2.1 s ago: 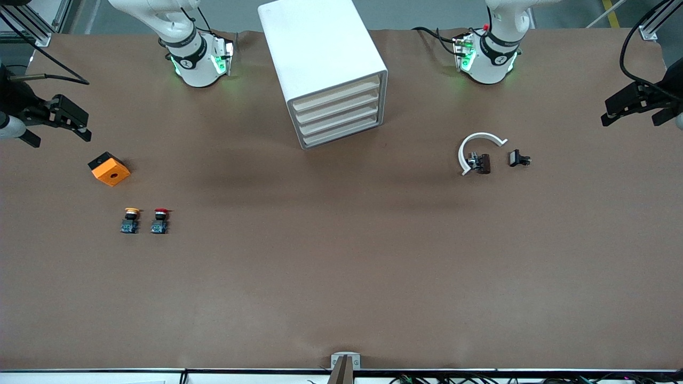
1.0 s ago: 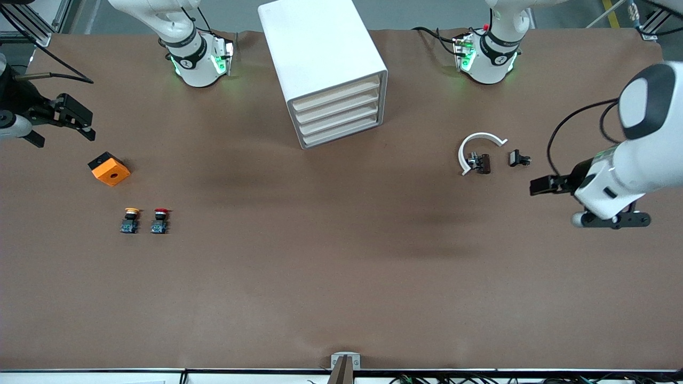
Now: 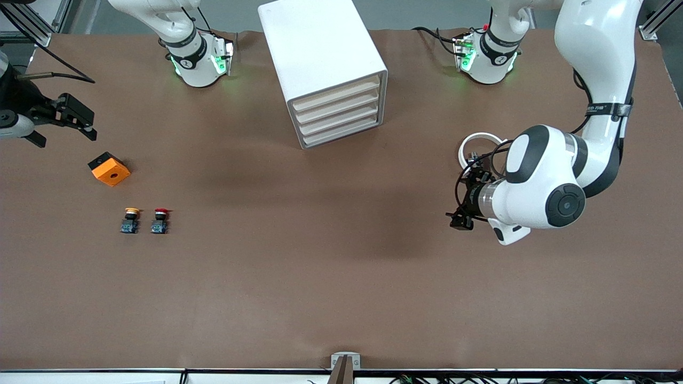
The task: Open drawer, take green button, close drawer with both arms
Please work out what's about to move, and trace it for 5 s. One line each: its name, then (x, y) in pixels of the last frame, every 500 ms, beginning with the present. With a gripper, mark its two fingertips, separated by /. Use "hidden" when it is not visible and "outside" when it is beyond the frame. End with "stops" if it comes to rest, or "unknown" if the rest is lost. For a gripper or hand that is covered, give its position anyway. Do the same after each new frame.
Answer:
white drawer: (330, 86) (330, 86) (330, 86) (330, 86) (330, 86) (330, 86) (330, 86) (330, 86) (330, 86) (335, 103) (345, 128)
green push button: hidden hidden hidden hidden hidden hidden hidden hidden hidden (340, 117) (349, 138)
robot's left gripper: (448, 214)/(459, 182) (433, 208)/(438, 176) (416, 199)/(422, 167) (398, 189)/(404, 160) (371, 173)/(374, 146) (360, 159)/(361, 135) (352, 138)/(352, 121) (344, 124)/(345, 111) (343, 117)/(343, 113) (350, 135)/(349, 131) (361, 161)/(361, 157)
robot's right gripper: (47, 144)/(94, 137) (47, 144)/(94, 137) (47, 144)/(94, 137) (47, 144)/(94, 137) (46, 144)/(93, 137) (46, 144)/(93, 137) (44, 144)/(92, 137) (41, 144)/(89, 137) (39, 143)/(86, 137) (72, 136)/(118, 133) (169, 102)/(208, 112)

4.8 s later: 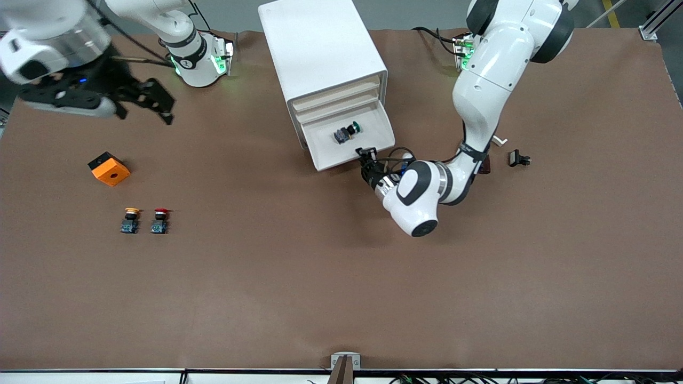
white drawer: (343, 122) (348, 137) stops
green push button: (347, 132) (352, 146) (352, 146) (352, 146) (352, 146) (352, 146) (352, 146) (352, 146) (350, 145) (290, 152) (206, 184)
robot's left gripper: (358, 154)/(357, 150) (364, 172)/(364, 163) (385, 208)/(383, 182) (451, 248)/(447, 215) (515, 256)/(511, 219) (518, 251)/(529, 218) (506, 252)/(522, 223) (494, 249)/(514, 222) stops
robot's right gripper: (130, 115)/(172, 120) (235, 92)/(269, 109) (304, 118)/(331, 137) (324, 141)/(348, 160) (332, 144)/(355, 162) (337, 138)/(360, 155) (340, 142)/(355, 153) (343, 145)/(353, 152) (338, 142)/(348, 150) (278, 153)/(292, 160) (182, 198)/(197, 199)

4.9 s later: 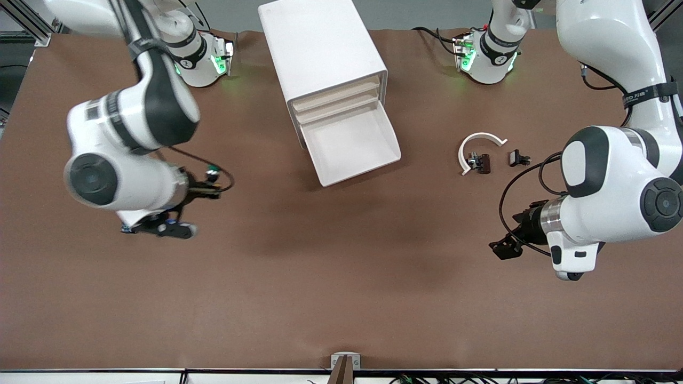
white drawer: (348, 137) (348, 137) (348, 137) (348, 137) (348, 137) (342, 123) (335, 102) (331, 89) stops
green push button: (211, 178) (185, 205) (173, 222) (189, 218) stops
robot's left gripper: (492, 247)/(514, 221) (494, 252)/(515, 226) (475, 250)/(497, 225) (402, 232)/(426, 215) (361, 195)/(386, 185) (347, 170)/(373, 162) (334, 149)/(360, 142) (328, 133)/(353, 125) (334, 156)/(359, 146) (406, 225)/(429, 208) (490, 242)/(517, 222)
robot's right gripper: (202, 187)/(217, 190) (151, 231)/(166, 229) (168, 230)/(181, 228) (179, 225)/(192, 224) (182, 225)/(195, 225) (177, 226)/(190, 226) (161, 225)/(190, 225) (136, 208)/(169, 207) (96, 178)/(135, 175) (49, 151)/(92, 147) (25, 134)/(72, 130)

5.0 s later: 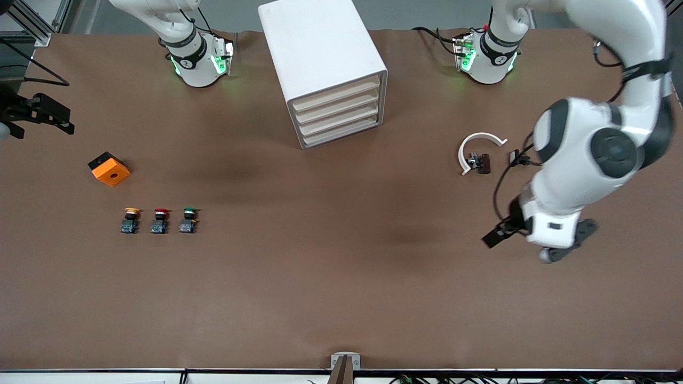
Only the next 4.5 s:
robot's left gripper: (484, 243)/(510, 223) (577, 192)/(614, 179) (601, 145)/(643, 136) (587, 131)/(630, 125) (588, 126)/(632, 121) (591, 123)/(635, 118) (586, 123)/(630, 118) (578, 121)/(623, 118) stops

